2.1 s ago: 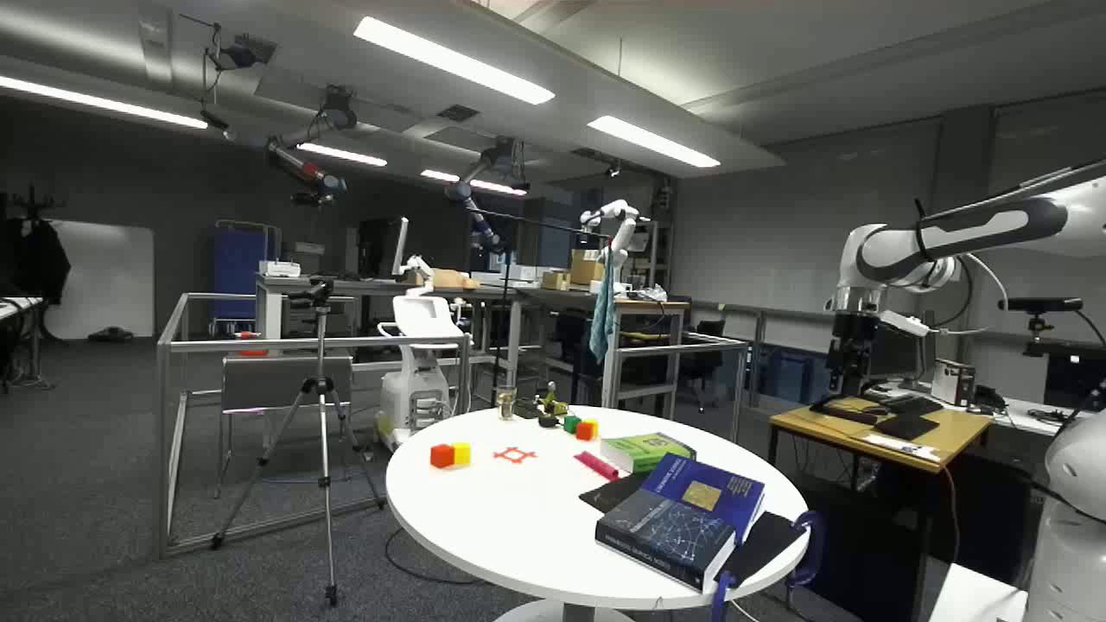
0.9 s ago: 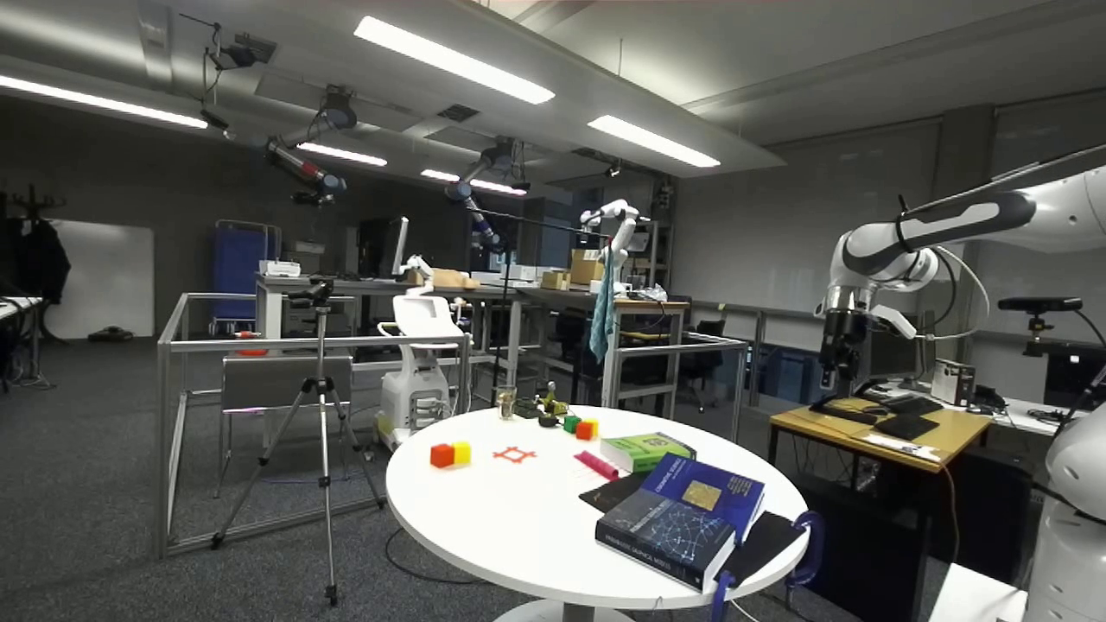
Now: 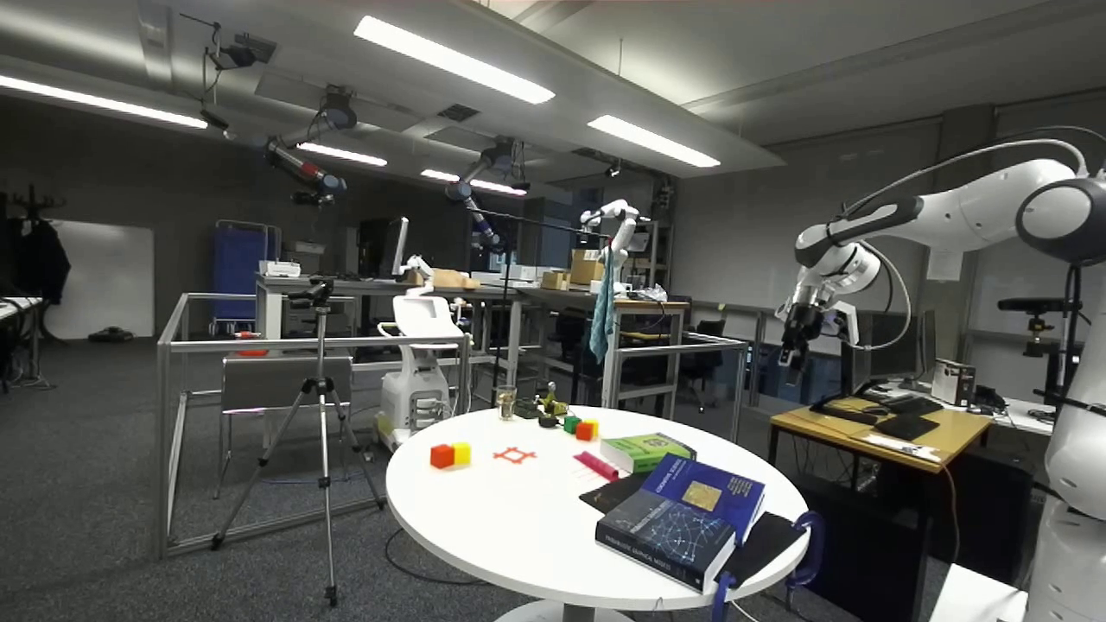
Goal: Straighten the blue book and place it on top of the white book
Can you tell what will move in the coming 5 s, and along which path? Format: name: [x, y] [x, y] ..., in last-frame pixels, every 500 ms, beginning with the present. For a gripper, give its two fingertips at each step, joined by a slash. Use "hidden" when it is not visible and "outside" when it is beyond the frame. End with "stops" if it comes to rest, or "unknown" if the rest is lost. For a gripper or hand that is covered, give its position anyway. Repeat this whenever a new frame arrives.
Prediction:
gripper: [791, 384]/[785, 368] [790, 400]/[780, 383] [793, 413]/[781, 395] [794, 412]/[782, 393] [794, 412]/[782, 393] [786, 411]/[774, 393] [771, 418]/[759, 400] [754, 429]/[745, 409] [750, 440]/[743, 421] [741, 450]/[735, 431] [740, 455]/[734, 435]

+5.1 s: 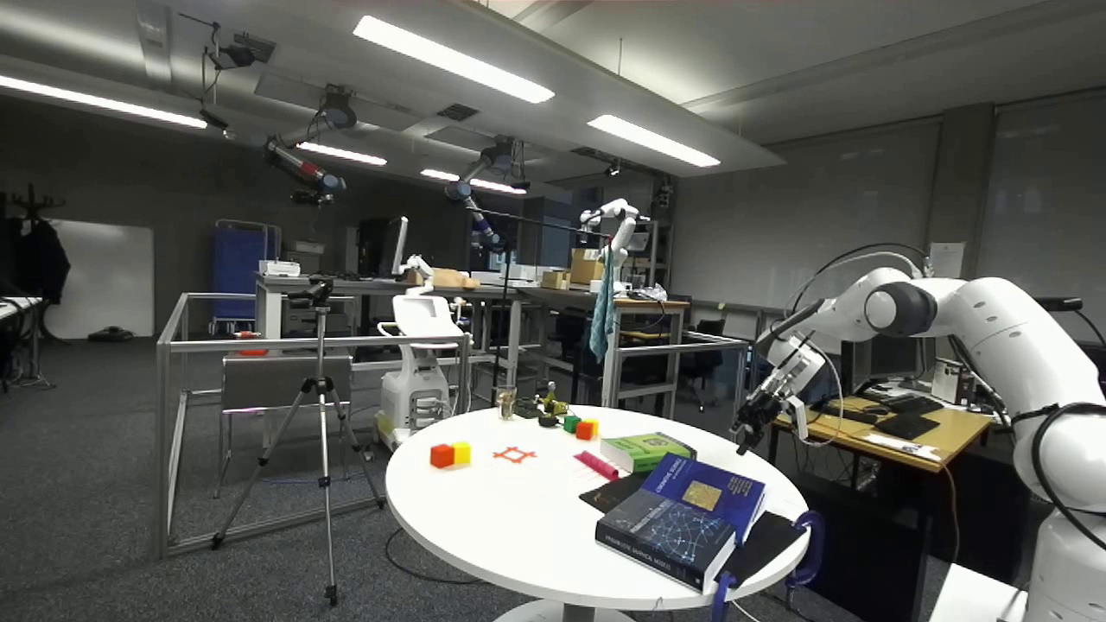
gripper: [740, 455]/[734, 436] [732, 465]/[726, 444] [721, 467]/[716, 446] [719, 473]/[714, 452] [720, 480]/[714, 459] [723, 483]/[717, 463] [718, 483]/[713, 463] [716, 486]/[711, 465] stops

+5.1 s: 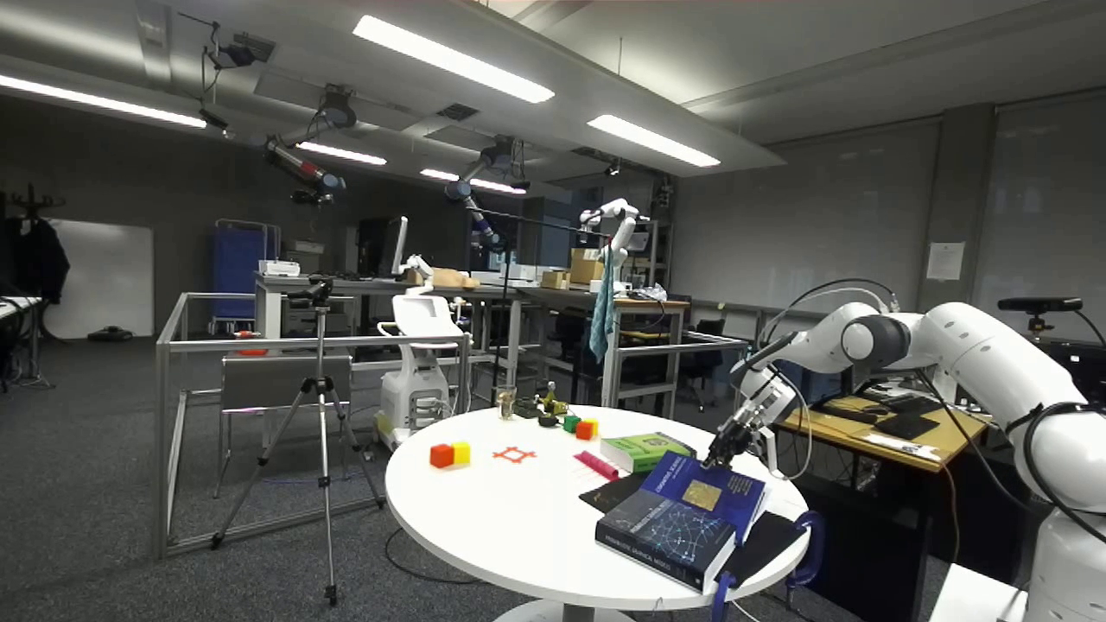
blue book with gold square: [702, 492] [700, 488] [698, 484] [696, 476] [696, 469] [700, 461] [706, 452] [712, 443] [722, 437] [731, 438] [734, 442]
gripper: [708, 484]/[705, 470] [708, 481]/[706, 472] [704, 469]/[702, 459] [704, 456]/[701, 446] [706, 450]/[703, 441] [711, 443]/[709, 433] [715, 436]/[713, 425] [721, 427]/[720, 416] [732, 422]/[731, 411] [740, 423]/[739, 412] [744, 428]/[742, 417]

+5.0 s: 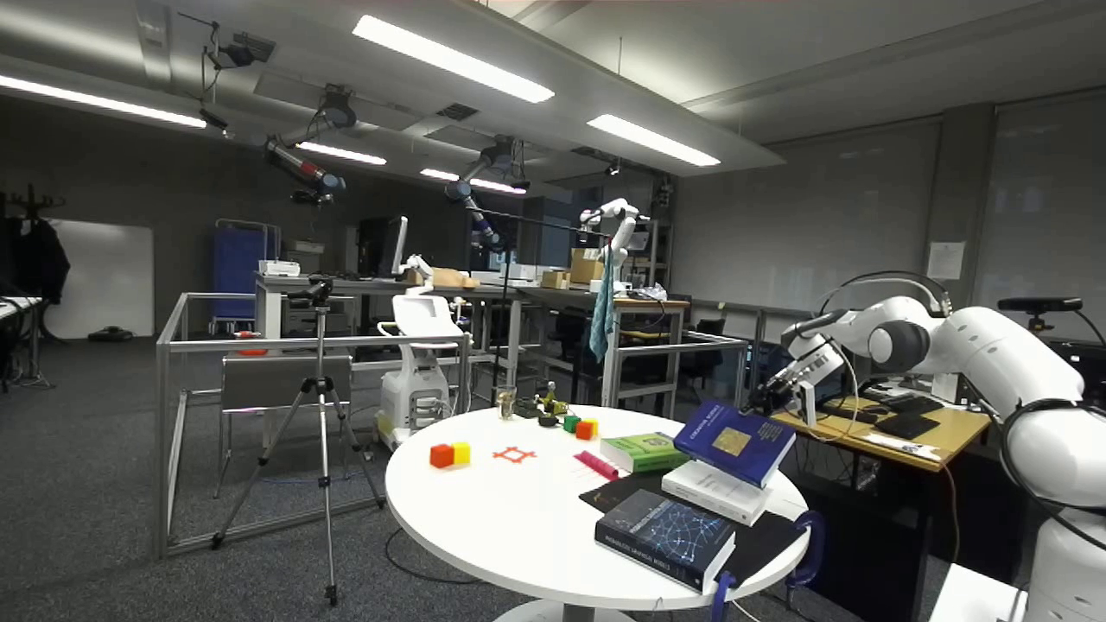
blue book with gold square: [734, 442] [741, 460] [741, 466] [736, 464] [730, 462] stops
gripper: [744, 428]/[742, 417] [751, 443]/[748, 432] [750, 449]/[748, 438] [742, 446]/[741, 435] stops

